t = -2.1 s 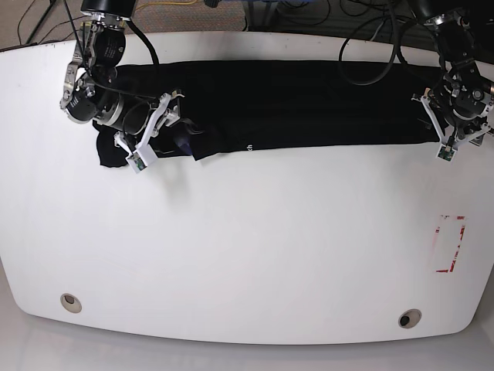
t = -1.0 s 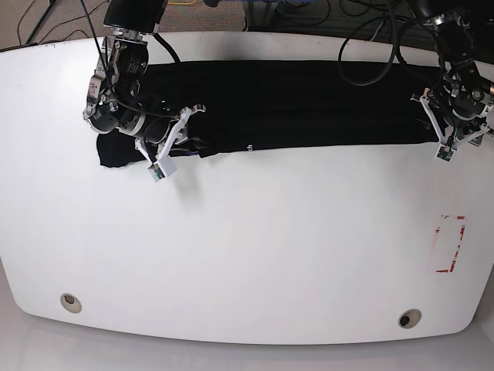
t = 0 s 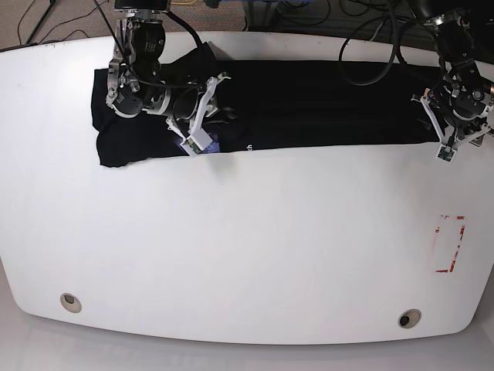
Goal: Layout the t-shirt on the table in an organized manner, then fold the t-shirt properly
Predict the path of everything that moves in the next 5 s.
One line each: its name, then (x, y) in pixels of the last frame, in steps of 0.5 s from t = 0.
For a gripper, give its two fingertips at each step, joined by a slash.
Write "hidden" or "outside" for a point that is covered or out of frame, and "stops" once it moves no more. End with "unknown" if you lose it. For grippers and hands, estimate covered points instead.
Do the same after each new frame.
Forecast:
black printed t-shirt: (267, 107) (267, 107) (267, 107) (267, 107) (258, 122) (250, 133) (246, 134) stops
robot's left gripper: (454, 142)/(429, 132) (454, 142)/(429, 131) (444, 134)/(420, 126) (435, 111)/(419, 106) (424, 121)/(408, 116) (409, 135)/(394, 130) (441, 142)/(410, 134) (458, 141)/(430, 139) (443, 132)/(418, 133) (421, 140)/(396, 138) (394, 139)/(391, 138)
robot's right gripper: (242, 115)/(236, 119) (254, 112)/(233, 130) (188, 128)/(182, 131) (157, 123)/(155, 124) (151, 135)/(149, 136) (131, 144)/(130, 145) (132, 144)/(130, 144) (132, 143)/(130, 144) (133, 143)/(131, 144) stops

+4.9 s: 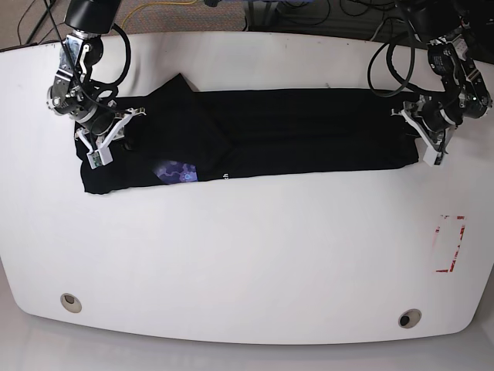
black printed t-shirt: (244, 135) (243, 134) (222, 139) (203, 140) (198, 140) (198, 140) (198, 140) (199, 140) (201, 137) (204, 133) (208, 131)
robot's left gripper: (398, 139)/(392, 138) (397, 140)/(394, 139) (338, 135)/(335, 132) (273, 154)/(271, 152) (257, 152)/(255, 149) (252, 153)/(245, 144) (247, 169)/(233, 150) (303, 180)/(287, 165) (316, 145)/(314, 143) (314, 138)/(312, 136) (328, 140)/(326, 138)
robot's right gripper: (136, 145)/(134, 145) (137, 145)/(135, 146) (137, 145)/(135, 146) (138, 145)/(136, 146) (138, 145)/(136, 146) (138, 146)/(136, 146) (138, 146)/(136, 146) (138, 146)/(137, 146) (139, 145)/(137, 146) (138, 152)/(125, 157) (88, 162)/(61, 162)

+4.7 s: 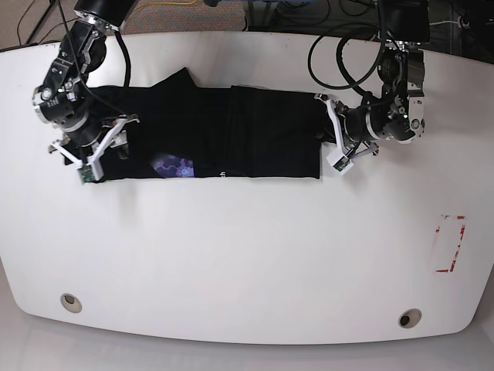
black printed t-shirt: (205, 131) (211, 131) (217, 131) (218, 131) (218, 131) (216, 130) (215, 136) (239, 142) (253, 148) stops
robot's left gripper: (318, 139)/(315, 137) (334, 141)/(331, 139) (339, 137)/(337, 135) (339, 137)/(337, 135) (340, 136)/(337, 134) (339, 136)/(337, 134) (335, 136)/(332, 134) (325, 146)/(322, 144) (314, 148)/(312, 146) (309, 147)/(307, 146) (309, 147)/(307, 146)
robot's right gripper: (123, 159)/(98, 165) (80, 157)/(57, 155) (97, 144)/(79, 139) (117, 140)/(100, 135) (131, 145)/(115, 140) (126, 142)/(123, 141) (127, 154)/(123, 154) (193, 155)/(188, 157) (240, 158)/(236, 161) (264, 160)/(259, 164) (264, 159)/(259, 163)

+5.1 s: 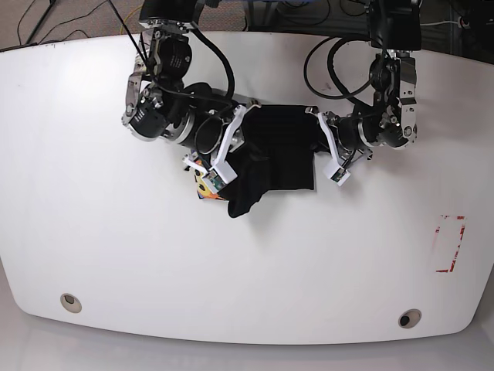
black printed t-shirt: (252, 150) (255, 148) (256, 144) (256, 143) (256, 143) (253, 141) (249, 138) (262, 139) (266, 141) stops
robot's left gripper: (309, 147)/(307, 146) (309, 148)/(306, 146) (324, 156)/(307, 146) (381, 189)/(361, 181) (355, 199)/(335, 182) (324, 160)/(318, 155) (317, 144)/(312, 138) (316, 182)/(312, 177) (317, 235)/(312, 229) (305, 164)/(301, 158) (297, 143)/(293, 137)
robot's right gripper: (265, 159)/(260, 163) (285, 148)/(259, 170) (265, 150)/(238, 170) (238, 157)/(211, 176) (218, 196)/(209, 201) (233, 190)/(230, 192) (221, 175)/(218, 176) (232, 153)/(229, 155) (236, 170)/(233, 172) (215, 161)/(211, 163) (218, 142)/(215, 144)

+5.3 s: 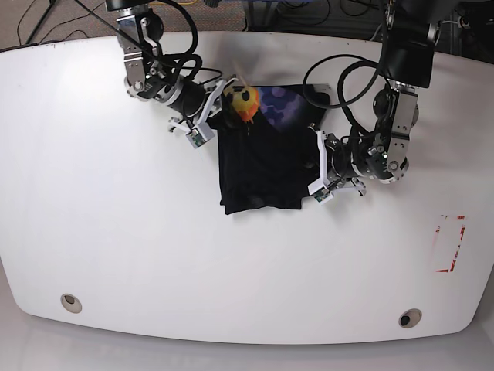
black printed t-shirt: (269, 147) (289, 151) (294, 152) (295, 153) (322, 148) (362, 140) (428, 131) (481, 125) (484, 131) stops
robot's left gripper: (310, 172)/(305, 167) (341, 203)/(337, 197) (310, 205)/(304, 199) (280, 181)/(273, 178) (285, 160)/(279, 157) (359, 145)/(354, 140) (435, 136)/(429, 132) (467, 132)/(462, 128) (475, 181)/(470, 176) (430, 208)/(423, 205) (409, 162)/(401, 162)
robot's right gripper: (239, 129)/(236, 131) (241, 139)/(238, 142) (191, 157)/(187, 159) (171, 162)/(167, 164) (171, 161)/(167, 163) (171, 162)/(167, 164) (172, 162)/(168, 164) (177, 159)/(173, 161) (171, 164)/(167, 167) (149, 176)/(144, 179) (137, 156)/(132, 157)

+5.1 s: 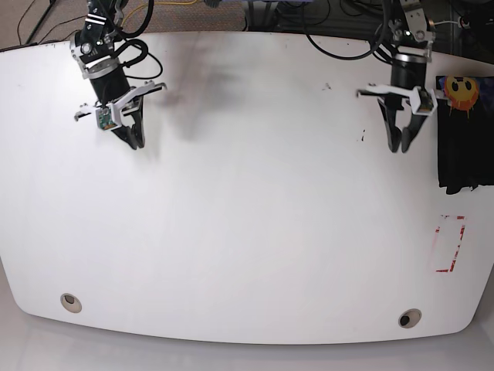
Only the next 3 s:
robot's left gripper: (402, 147)/(394, 146) (378, 61)/(370, 61) outside outside outside outside outside
robot's right gripper: (141, 146)/(136, 147) (147, 73)/(143, 74) (150, 11)/(146, 12) outside outside outside outside

